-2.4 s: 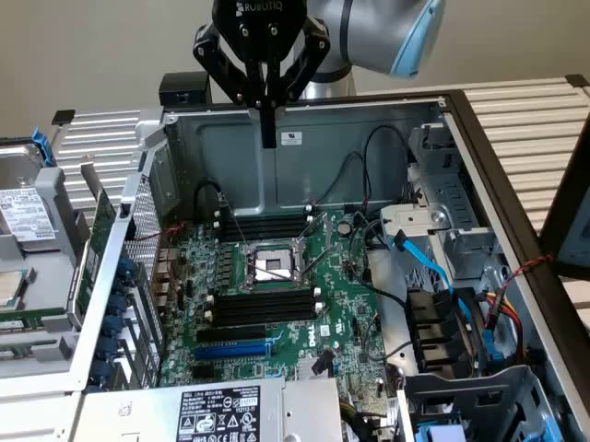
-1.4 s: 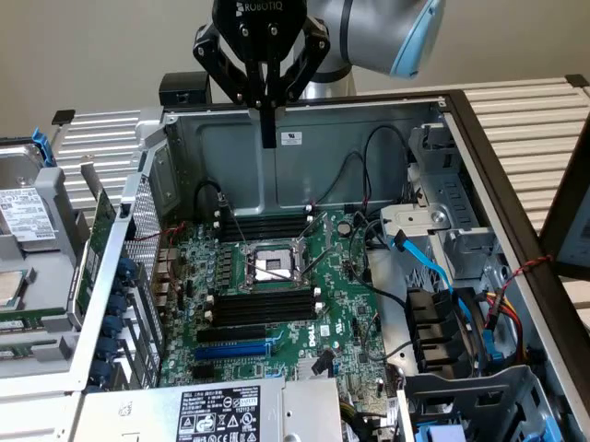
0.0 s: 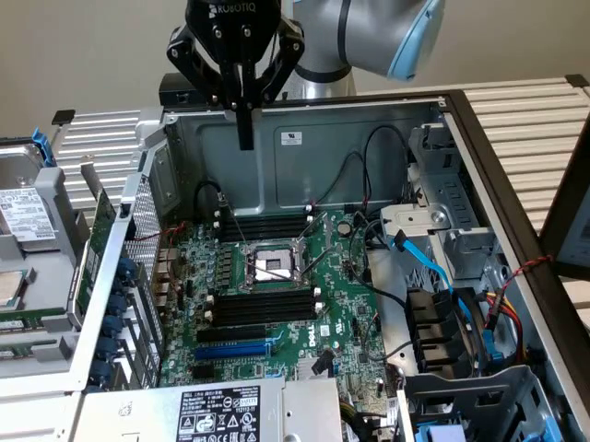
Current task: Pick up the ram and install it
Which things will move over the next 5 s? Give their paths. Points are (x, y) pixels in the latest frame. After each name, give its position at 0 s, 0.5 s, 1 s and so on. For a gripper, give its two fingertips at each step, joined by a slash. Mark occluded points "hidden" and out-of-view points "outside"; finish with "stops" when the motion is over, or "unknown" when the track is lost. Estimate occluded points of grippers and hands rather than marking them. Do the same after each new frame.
black Robotiq gripper: (243, 149)/(250, 149) (230, 150)/(236, 150) (216, 151)/(223, 151) (202, 152)/(209, 152) (189, 153)/(196, 153) (176, 154)/(183, 154) (163, 156)/(171, 155) (147, 157)/(155, 156) (131, 158)/(139, 157) (115, 159)/(123, 158) (94, 161)/(101, 160)

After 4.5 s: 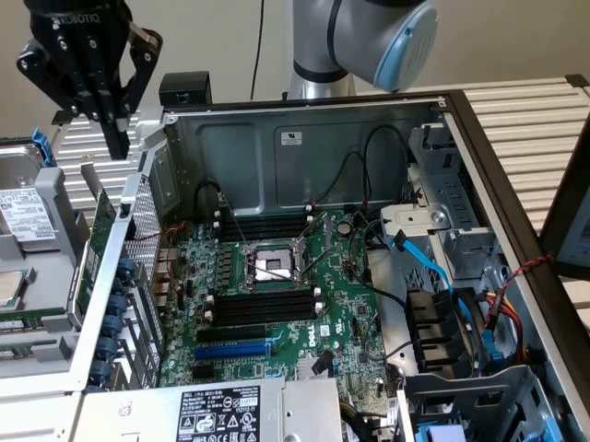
black Robotiq gripper: (115, 159)/(123, 158) (94, 161)/(101, 160) (72, 163)/(79, 162) (51, 165)/(58, 164) (30, 167)/(38, 166) (17, 168)/(24, 167) (8, 169)/(16, 168) outside outside outside outside

